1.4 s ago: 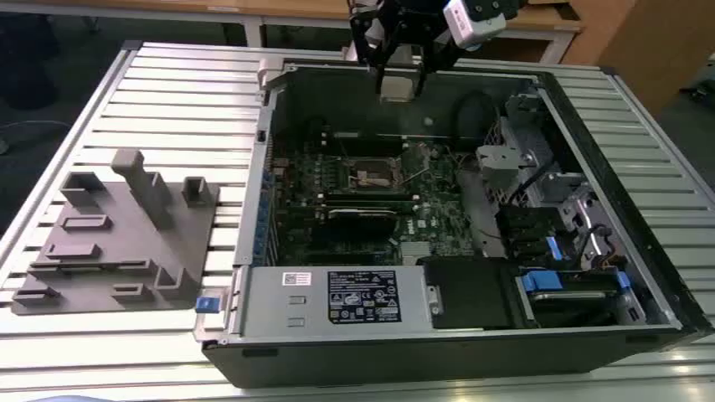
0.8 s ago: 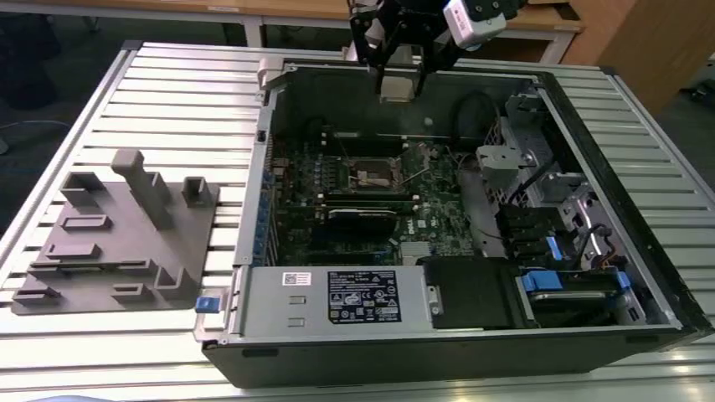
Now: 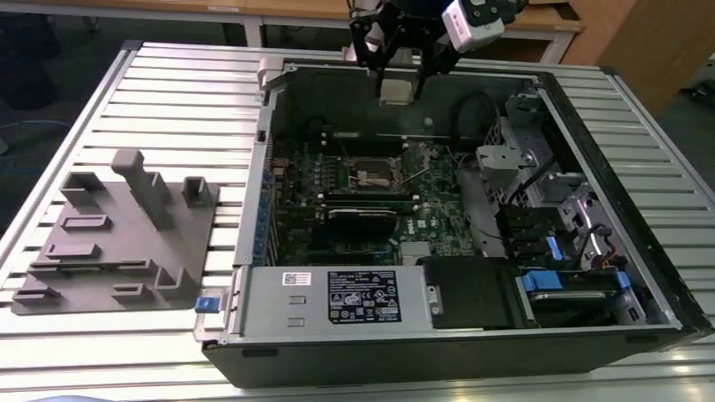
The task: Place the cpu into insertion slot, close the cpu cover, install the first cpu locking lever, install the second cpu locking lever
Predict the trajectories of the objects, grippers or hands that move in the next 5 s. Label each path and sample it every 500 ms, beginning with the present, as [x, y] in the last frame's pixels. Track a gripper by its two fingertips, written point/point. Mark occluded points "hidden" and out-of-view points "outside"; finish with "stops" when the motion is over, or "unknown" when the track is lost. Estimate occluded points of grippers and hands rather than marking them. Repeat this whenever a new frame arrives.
gripper: [414, 94]/[380, 91] [414, 94]/[380, 92] [413, 96]/[379, 94] [413, 96]/[379, 94] [413, 96]/[379, 94] [413, 98]/[379, 96] [412, 100]/[379, 98] [412, 101]/[379, 99] [412, 102]/[379, 100] [411, 105]/[378, 103] [410, 108]/[378, 106]

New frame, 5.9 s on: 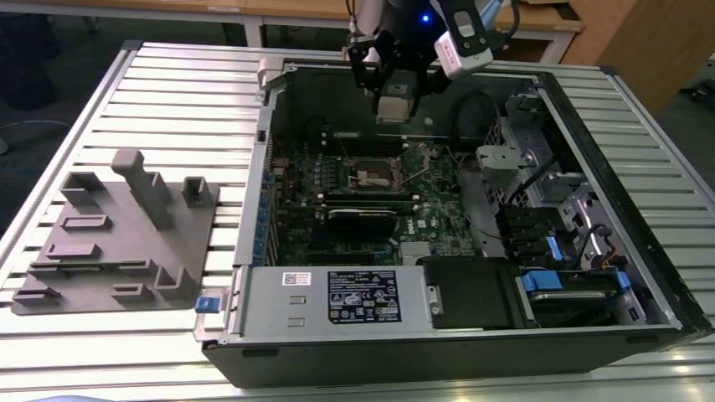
silver square cpu: [392, 109] [392, 110] [392, 111] [392, 113] [392, 117] [390, 122] [390, 127] [389, 131] stops
gripper: [410, 111]/[377, 109] [409, 112]/[377, 110] [409, 112]/[377, 110] [409, 114]/[377, 112] [408, 118]/[376, 116] [407, 123]/[375, 121] [406, 127]/[375, 125] [405, 132]/[374, 130] stops

